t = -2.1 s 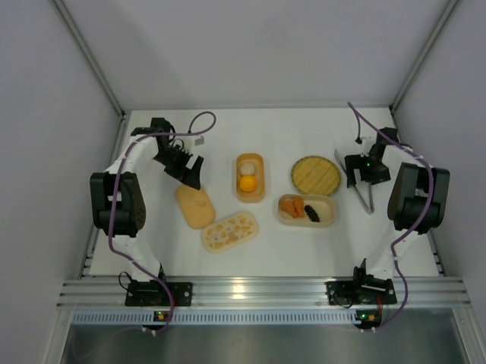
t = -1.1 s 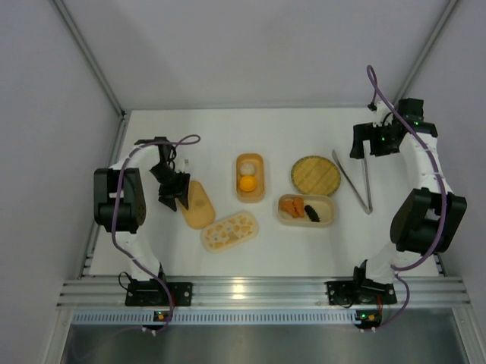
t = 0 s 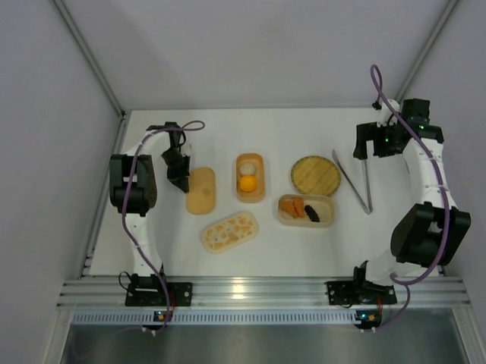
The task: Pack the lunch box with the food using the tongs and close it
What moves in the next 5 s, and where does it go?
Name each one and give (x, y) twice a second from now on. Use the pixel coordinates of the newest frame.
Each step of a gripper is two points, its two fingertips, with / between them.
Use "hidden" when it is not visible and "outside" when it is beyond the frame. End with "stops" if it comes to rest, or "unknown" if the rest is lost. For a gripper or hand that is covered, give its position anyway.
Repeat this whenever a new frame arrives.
plain orange lid: (200, 190) (199, 188) (203, 175) (234, 175) (242, 174) (247, 174) (249, 174) (250, 173) (250, 176) stops
robot's left gripper: (186, 192)/(188, 192) (186, 188)/(186, 188) (190, 176)/(190, 176) (220, 174)/(220, 174) (232, 166)/(232, 166) (234, 174)/(234, 174) (235, 173)/(235, 173) (236, 172)/(236, 172) (235, 176)/(235, 176) (232, 174)/(240, 174) (219, 139)/(233, 146)
robot's right gripper: (355, 155)/(380, 151) (355, 155)/(380, 151) (355, 155)/(380, 152) (333, 156)/(357, 148) (317, 158)/(340, 149) (313, 159)/(336, 150) (313, 157)/(335, 148) (312, 157)/(335, 148) (312, 157)/(335, 148) (312, 157)/(335, 148) (332, 150)/(356, 144)

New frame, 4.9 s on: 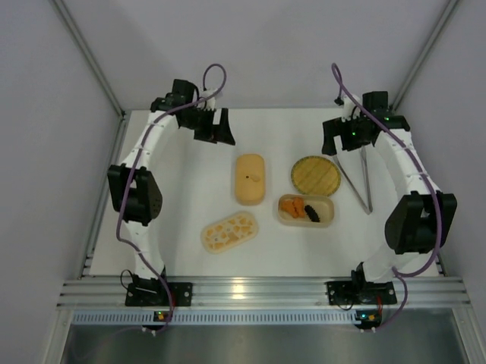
plain orange lid: (250, 178) (250, 178) (250, 178) (250, 178) (248, 181) (240, 180) (237, 179) (244, 181) stops
orange lunch box: (250, 178) (250, 178) (250, 178) (250, 178) (248, 183) (241, 181) (239, 181) (244, 183) stops
robot's left gripper: (218, 143)/(236, 144) (242, 156)/(243, 177) (249, 167)/(248, 188) (250, 168)/(247, 189) (245, 175)/(240, 196) (235, 174)/(232, 195) (228, 178)/(226, 199) (240, 158)/(238, 180) (250, 170)/(247, 191) (250, 173)/(249, 195) (244, 154)/(253, 175)
robot's right gripper: (323, 151)/(346, 144) (341, 161)/(364, 158) (342, 163)/(366, 159) (343, 165)/(367, 160) (343, 165)/(367, 160) (343, 165)/(366, 160) (342, 165)/(365, 160) (341, 167)/(364, 163) (341, 167)/(364, 163) (341, 167)/(364, 163) (339, 163)/(362, 158)

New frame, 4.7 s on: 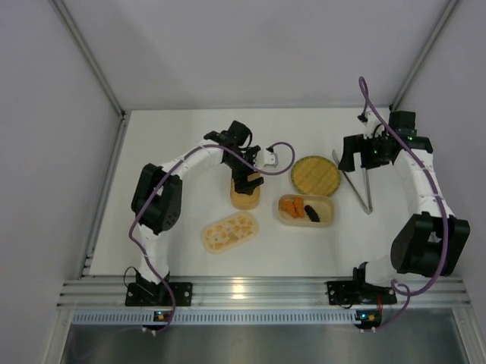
patterned beige lid: (229, 232) (229, 232) (229, 232) (229, 232) (229, 232) (229, 232) (230, 232) (231, 233) (233, 235) (233, 233) (240, 217)
robot's left gripper: (250, 172)/(252, 194) (224, 159)/(236, 180) (213, 228)/(218, 244) (219, 221)/(221, 237) (221, 213)/(223, 227) (229, 231)/(224, 242) (235, 234)/(229, 244) (237, 236)/(233, 243) (237, 240)/(237, 240) (237, 240)/(237, 240) (244, 219)/(244, 219)
robot's right gripper: (340, 167)/(363, 162) (337, 163)/(359, 155) (329, 188)/(348, 176) (327, 203)/(346, 191) (322, 208)/(339, 196) (322, 205)/(340, 192) stops

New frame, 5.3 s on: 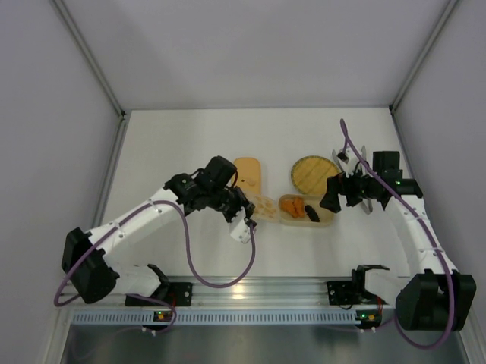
patterned beige lid: (252, 205) (285, 193) (307, 195) (308, 198) (306, 204) (306, 206) (306, 208) (307, 209) stops
robot's left gripper: (254, 208)/(254, 208) (284, 197)/(284, 197) (307, 200)/(307, 200) (310, 203)/(310, 203) (308, 208)/(308, 208) (309, 210)/(309, 210) (306, 213)/(306, 213) (308, 214)/(308, 214) (315, 207)/(309, 214) (310, 204)/(301, 216) (273, 142)/(275, 165)
robot's right gripper: (321, 204)/(339, 193) (332, 199)/(350, 194) (342, 198)/(356, 199) (341, 199)/(356, 200) (341, 199)/(356, 200) (342, 199)/(357, 200) (342, 199)/(357, 200) (342, 199)/(357, 200) (342, 200)/(357, 201) (342, 199)/(356, 200) (348, 195)/(351, 195)

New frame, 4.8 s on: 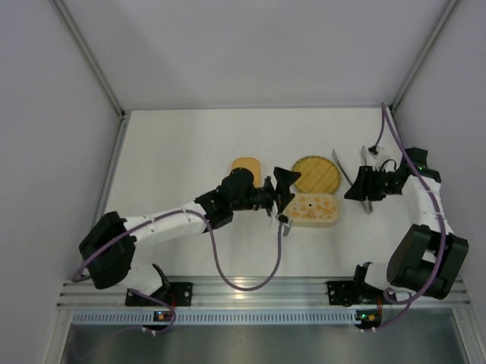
robot's left gripper: (301, 175)/(295, 194) (243, 165)/(250, 181) (241, 180)/(249, 194) (240, 183)/(250, 195) (251, 195)/(259, 201) (266, 204)/(270, 207) (265, 210)/(268, 212) (268, 211)/(271, 213) (271, 210)/(273, 212) (271, 210)/(273, 212) (266, 202)/(269, 205)
robot's right gripper: (345, 196)/(353, 196) (344, 199)/(345, 199) (343, 208)/(344, 208) (339, 211)/(340, 211) (340, 210)/(340, 210) (340, 210)/(341, 210) (340, 210)/(341, 210) (338, 210)/(338, 210) (336, 211)/(336, 211) (335, 212)/(335, 212) (345, 194)/(346, 193)

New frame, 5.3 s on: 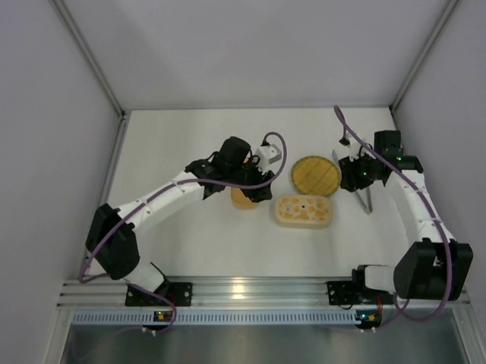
patterned beige lid: (303, 210) (303, 210) (303, 210) (303, 210) (303, 210) (303, 210) (303, 210) (303, 210) (303, 211) (302, 217) (300, 224)
beige lunch box: (303, 213) (303, 213) (303, 213) (303, 213) (303, 213) (303, 213) (303, 213) (303, 213) (303, 214) (302, 220) (300, 227)
robot's left gripper: (265, 189)/(272, 198) (274, 203)/(275, 207) (288, 202)/(288, 204) (288, 207)/(289, 211) (291, 206)/(291, 209) (290, 203)/(291, 209) (273, 159)/(285, 181) (221, 146)/(239, 156) (218, 160)/(235, 171) (211, 155)/(229, 167) (211, 149)/(229, 159)
robot's right gripper: (341, 186)/(349, 182) (326, 198)/(329, 196) (319, 206)/(320, 205) (318, 211)/(319, 210) (315, 210)/(315, 209) (314, 209)/(315, 208) (313, 182)/(320, 175) (314, 191)/(321, 187) (321, 190)/(323, 189) (327, 210)/(328, 210) (318, 227)/(318, 226)

